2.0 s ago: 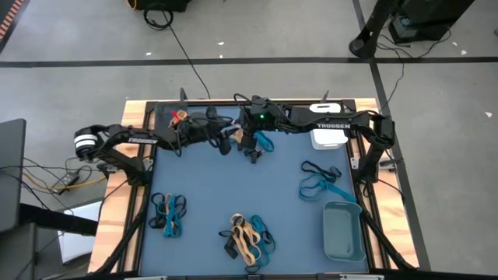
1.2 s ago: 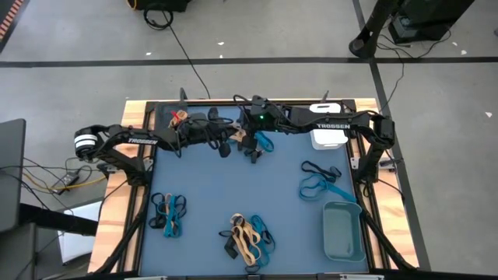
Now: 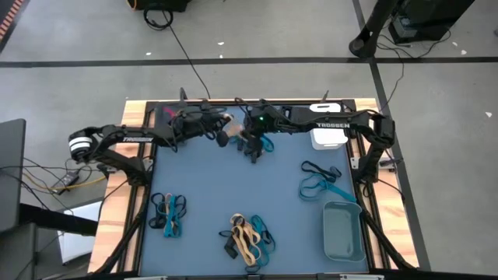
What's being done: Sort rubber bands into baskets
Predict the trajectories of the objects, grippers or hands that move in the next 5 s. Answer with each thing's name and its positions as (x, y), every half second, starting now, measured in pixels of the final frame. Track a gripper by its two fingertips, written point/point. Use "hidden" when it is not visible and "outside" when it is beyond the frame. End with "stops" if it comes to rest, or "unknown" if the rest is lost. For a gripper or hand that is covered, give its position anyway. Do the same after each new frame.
tan rubber band: (233, 126) (235, 127) (205, 118) (178, 130) stops
tan rubber band: (234, 132) (232, 150) stops
robot's left gripper: (234, 117)/(234, 117) (234, 115)/(234, 115) (206, 110)/(206, 110) (175, 113)/(175, 113) (168, 113)/(172, 114) (163, 111)/(174, 115) (177, 108)/(187, 113) (187, 113)/(196, 119) (189, 115)/(194, 122) (189, 115)/(189, 116) (182, 110)/(182, 110)
robot's right gripper: (247, 128)/(248, 124) (250, 137)/(253, 128) (250, 143)/(252, 134) (249, 141)/(251, 134) (244, 152)/(245, 145) (242, 168)/(241, 161) (237, 171)/(236, 164) (239, 170)/(239, 164) (239, 169)/(239, 163) (239, 168)/(239, 164) (240, 164)/(240, 164)

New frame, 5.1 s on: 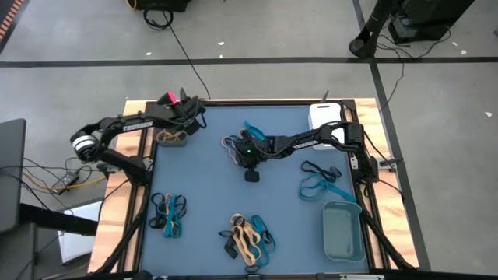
tan rubber band: (231, 150) (231, 150) (230, 148) (230, 141) (233, 138) (237, 132) (235, 134) (234, 135) (226, 125) (191, 114) (185, 115)
robot's left gripper: (180, 109)/(181, 109) (161, 115)/(162, 116) (159, 114)/(168, 120) (188, 111)/(196, 119) (224, 121)/(228, 132) (232, 127)/(234, 140) (233, 130)/(234, 140) (234, 134)/(234, 134) (226, 122)/(226, 122) (188, 105)/(188, 105) (171, 107)/(171, 107)
robot's right gripper: (240, 164)/(240, 164) (239, 164)/(239, 163) (239, 161)/(239, 160) (235, 146)/(235, 145) (235, 142)/(235, 142) (236, 135)/(236, 135) (233, 139)/(233, 139) (234, 140)/(234, 139) (237, 134)/(239, 129) (252, 148)/(254, 142) (254, 157)/(256, 152)

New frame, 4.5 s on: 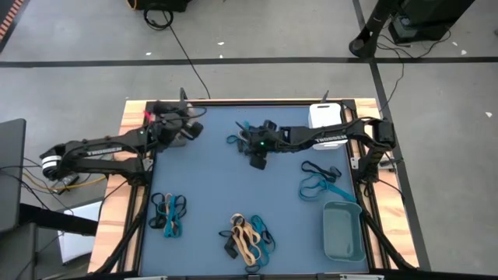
tan rubber band: (191, 114) (185, 115) (179, 117) (180, 118) (180, 120) stops
tan rubber band: hidden hidden (247, 139) (247, 139) (254, 143) (256, 143) (260, 149) (259, 149) (258, 149) (255, 149) (246, 155)
robot's left gripper: (188, 105)/(188, 105) (171, 107)/(171, 107) (167, 112)/(170, 113) (162, 112)/(170, 113) (156, 116)/(167, 116) (159, 118)/(170, 119) (169, 114)/(179, 116) (206, 123)/(212, 130) (234, 141)/(237, 150) (240, 146)/(242, 156) (245, 150)/(246, 160)
robot's right gripper: (252, 148)/(254, 142) (254, 157)/(256, 152) (250, 156)/(252, 151) (252, 144)/(255, 140) (270, 151)/(271, 148) (268, 153)/(270, 148) (272, 162)/(272, 154) (275, 164)/(275, 157) (273, 166)/(274, 156) (268, 162)/(268, 161) (248, 159)/(248, 159)

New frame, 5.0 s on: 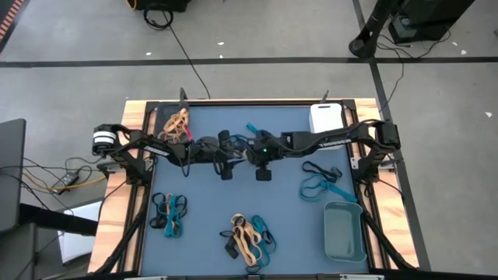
tan rubber band: (246, 155) (240, 157) (231, 157) (210, 146) (188, 136) (175, 131) (173, 129) (173, 128) (173, 129) hidden (173, 126)
robot's left gripper: (245, 150)/(246, 160) (246, 153)/(246, 155) (240, 146)/(240, 147) (223, 129)/(223, 129) (182, 104)/(183, 104) (166, 108)/(167, 108) (156, 115)/(165, 116) (163, 107)/(173, 107) (179, 110)/(188, 112) (205, 123)/(211, 130) (220, 162)/(221, 172)
robot's right gripper: (248, 159)/(248, 159) (245, 160)/(245, 160) (249, 158)/(250, 153) (260, 164)/(262, 156) (273, 175)/(275, 167) (278, 180)/(281, 173) (280, 178)/(283, 171) (284, 178)/(286, 171) (292, 177)/(294, 170) (269, 195)/(268, 188) (252, 195)/(252, 190)

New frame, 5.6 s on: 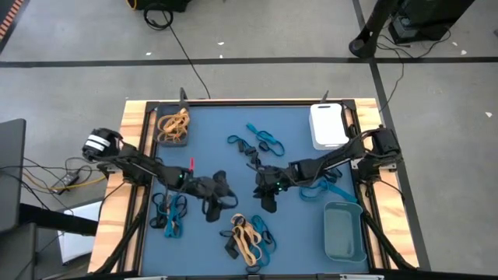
tan rubber band: (246, 231) (246, 231) (245, 224) (232, 187) (210, 145) (186, 121) (181, 117) (181, 120) (178, 121) stops
robot's left gripper: (236, 198)/(235, 209) (237, 210)/(236, 220) (236, 211)/(236, 212) (228, 181)/(228, 181) (200, 131)/(200, 131) (173, 116)/(174, 116) (166, 121)/(169, 121) (162, 121)/(170, 122) (189, 141)/(195, 145) (182, 171)/(187, 176) (172, 187)/(176, 193)
robot's right gripper: (254, 197)/(255, 192) (254, 195)/(255, 190) (254, 192)/(255, 188) (254, 189)/(254, 186) (254, 190)/(255, 186) (257, 187)/(257, 183) stops

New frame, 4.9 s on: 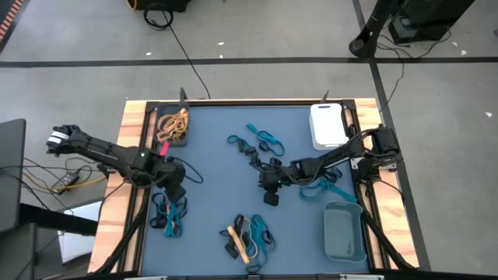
tan rubber band: (165, 205) hidden hidden hidden hidden hidden (170, 149) (175, 140) (176, 133) (173, 131) (170, 130)
thin teal rubber band: (174, 218) (174, 218) (174, 218) (174, 218) (182, 213) (189, 208) stops
robot's left gripper: (172, 186)/(177, 192) (168, 188)/(171, 195) (167, 190)/(171, 197) (174, 195)/(175, 198) (170, 191)/(170, 191) (171, 160)/(171, 161) (167, 135)/(168, 135) (166, 114)/(166, 114) (166, 105)/(166, 105) (169, 112)/(172, 115) (163, 110)/(172, 118)

